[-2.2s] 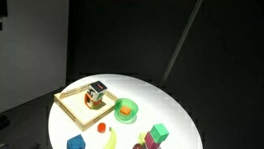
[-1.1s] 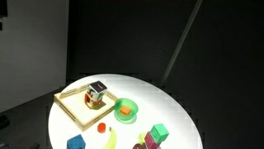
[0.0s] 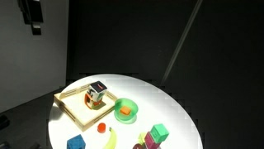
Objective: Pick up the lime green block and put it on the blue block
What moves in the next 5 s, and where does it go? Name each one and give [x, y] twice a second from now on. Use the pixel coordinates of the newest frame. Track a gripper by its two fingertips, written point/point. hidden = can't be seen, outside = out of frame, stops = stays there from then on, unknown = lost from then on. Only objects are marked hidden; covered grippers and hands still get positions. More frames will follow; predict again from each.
gripper: [36, 35]/[30, 26] [60, 38]/[58, 28] [77, 43]/[77, 33] [91, 48]/[91, 38] [109, 54]/[108, 44] [121, 67]/[119, 56] [127, 83]/[125, 71] [125, 93]/[123, 80] [124, 95]/[123, 82] [124, 96]/[122, 82] [128, 99]/[127, 86]

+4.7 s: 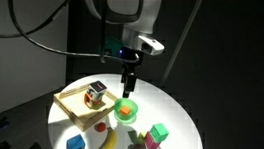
gripper: [124, 97]/[123, 84] [134, 101]/[132, 87] [145, 109]/[143, 94] [154, 114]/[149, 99] [158, 120]/[152, 104] [158, 125]/[152, 109] [159, 126]/[152, 111] [160, 129]/[153, 114] [161, 133]/[154, 117] [160, 136]/[153, 119] [160, 136]/[153, 120]

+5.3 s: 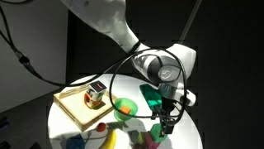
green block: [159, 133] [159, 133] [159, 133] [159, 133] [160, 131] [160, 120] [159, 112] [153, 111] [145, 111] [134, 110] [123, 109]
gripper: [160, 136]/[153, 120] [160, 138]/[153, 122] [161, 140]/[154, 123] [159, 139]/[154, 127] [160, 136]/[156, 126] [161, 125]/[156, 116] [160, 115]/[154, 106] [154, 114]/[147, 106] [148, 115]/[141, 106] [134, 114]/[128, 105] [120, 113]/[116, 104]

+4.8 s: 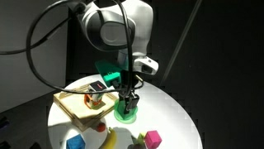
green block: [126, 110] [118, 108] [118, 108] [114, 109] [103, 111] [95, 115] [87, 119] [80, 124] [79, 129] [78, 133] [78, 137]
gripper: [126, 113]/[121, 105] [116, 111]/[113, 102] [115, 112]/[112, 103] [112, 112]/[109, 103] [101, 115]/[98, 106] [93, 118]/[89, 109] [85, 122]/[80, 114] [78, 128]/[73, 119] [76, 131]/[71, 122] [74, 138]/[70, 128] [75, 141]/[71, 130]

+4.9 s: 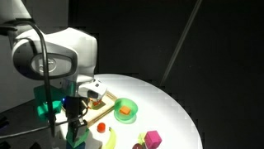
gripper: [75, 141]/[71, 130] [75, 141]/[71, 131] [74, 143]/[69, 133] [75, 145]/[68, 130] [75, 145]/[68, 128] [76, 136]/[69, 120] [75, 114]/[68, 100] [64, 103]/[55, 89] [56, 94]/[45, 81] [47, 87]/[38, 74] [33, 81]/[29, 68]

